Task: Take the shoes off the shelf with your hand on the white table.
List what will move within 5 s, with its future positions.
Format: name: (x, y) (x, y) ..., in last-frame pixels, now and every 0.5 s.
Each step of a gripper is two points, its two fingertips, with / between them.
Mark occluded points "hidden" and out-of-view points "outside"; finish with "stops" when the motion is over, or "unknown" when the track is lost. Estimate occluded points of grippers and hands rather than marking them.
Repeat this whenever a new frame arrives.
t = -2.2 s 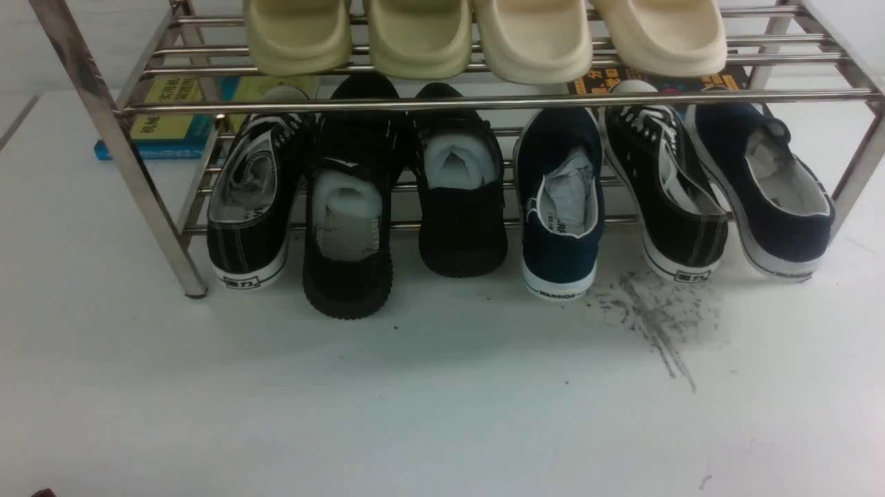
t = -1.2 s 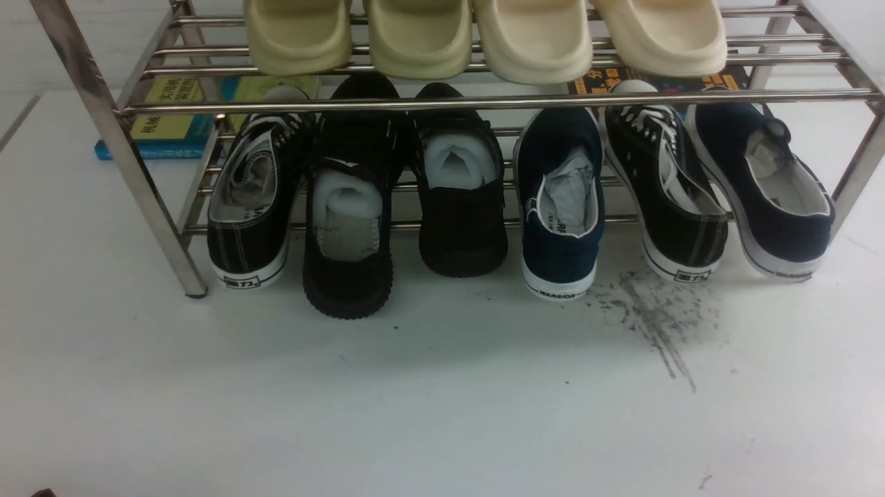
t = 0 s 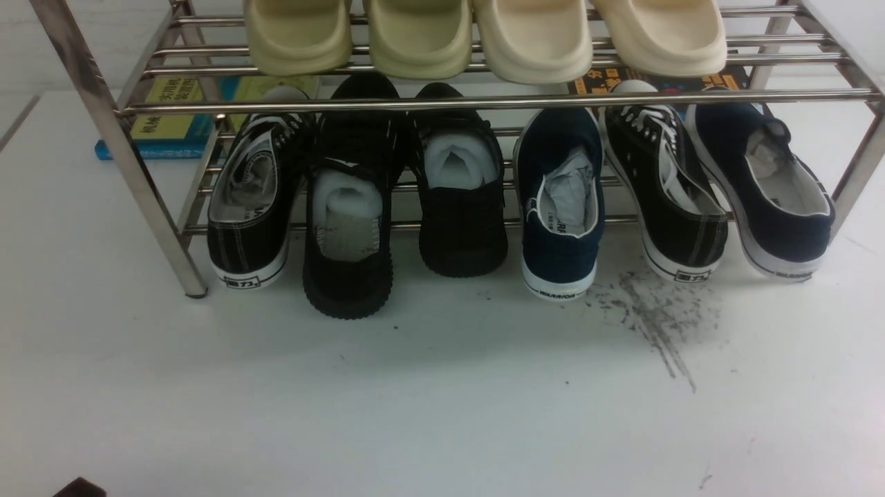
black knit sneaker: (353, 197) (353, 197) (353, 197) (353, 197) (353, 197) (353, 197) (353, 197) (353, 197) (348, 213) (348, 268) (342, 319)
robot's left gripper: outside/(86, 495) (78, 496)/(85, 474) (21, 402)/(21, 402) (141, 381)/(143, 381) (276, 269)/(318, 261) (293, 231)/(338, 223) (304, 220)/(346, 214) (317, 209)/(346, 207) (320, 212)/(321, 212) (315, 239)/(317, 238) (271, 276)/(273, 276)

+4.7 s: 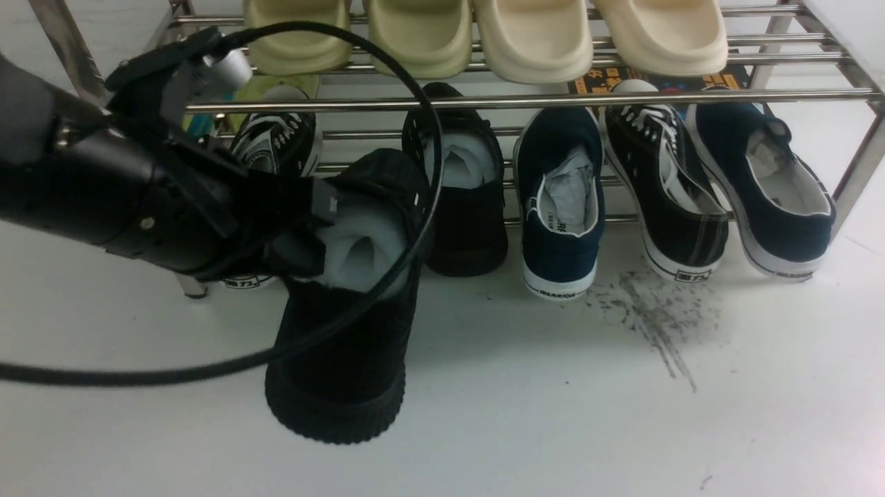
black knit sneaker: (351, 297) (335, 335) (319, 372) (303, 410) stops
black knit sneaker: (456, 181) (456, 181) (456, 181) (456, 181) (456, 181) (456, 181) (456, 181) (456, 181) (456, 181) (457, 186) (459, 216)
pale green slipper: (297, 34) (297, 34) (297, 34) (297, 34) (297, 34) (297, 34) (297, 34) (297, 34) (296, 35) (293, 33) (321, 40)
robot's left gripper: (312, 258)/(314, 257) (242, 391)/(245, 390) (241, 488)/(243, 487) (257, 479)/(260, 478) (247, 481)/(278, 473) (217, 328)/(272, 317) (342, 240)/(344, 240) (401, 200)/(451, 187) (409, 193)/(457, 181) (434, 189)/(437, 188) (431, 191)/(434, 191)

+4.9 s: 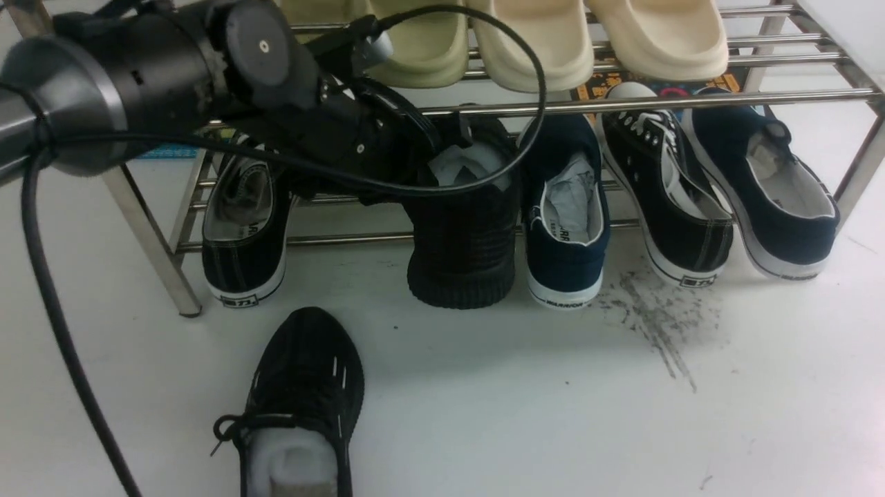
black knit sneaker: (299, 409) (299, 409) (299, 409) (299, 409) (299, 409) (299, 409) (320, 408) (372, 406) (424, 404) (444, 407) (443, 409)
black knit sneaker: (462, 207) (445, 250) (507, 323) (568, 397) (582, 410) stops
pale green slipper: (304, 22) (390, 112) stops
robot's left gripper: (432, 191)/(434, 190) (412, 226)/(414, 225) (399, 368)/(402, 368) (514, 455)/(518, 455) (540, 477)/(577, 473) (214, 468)/(301, 454) outside/(241, 485) (220, 484)/(278, 464) (320, 479)/(327, 477) (389, 484)/(396, 483) (339, 432)/(407, 424)

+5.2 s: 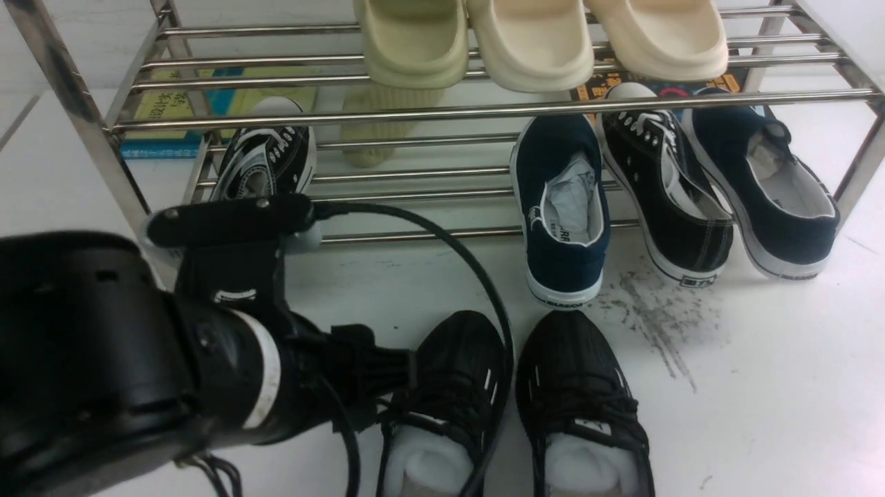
robot's left gripper: (283, 390)/(361, 384) (268, 378)/(326, 375) (277, 377)/(294, 376) (199, 325)/(205, 325) (156, 479)/(161, 480) (231, 474)/(236, 475) (198, 474)/(203, 475) (92, 491)/(99, 490) outside stops

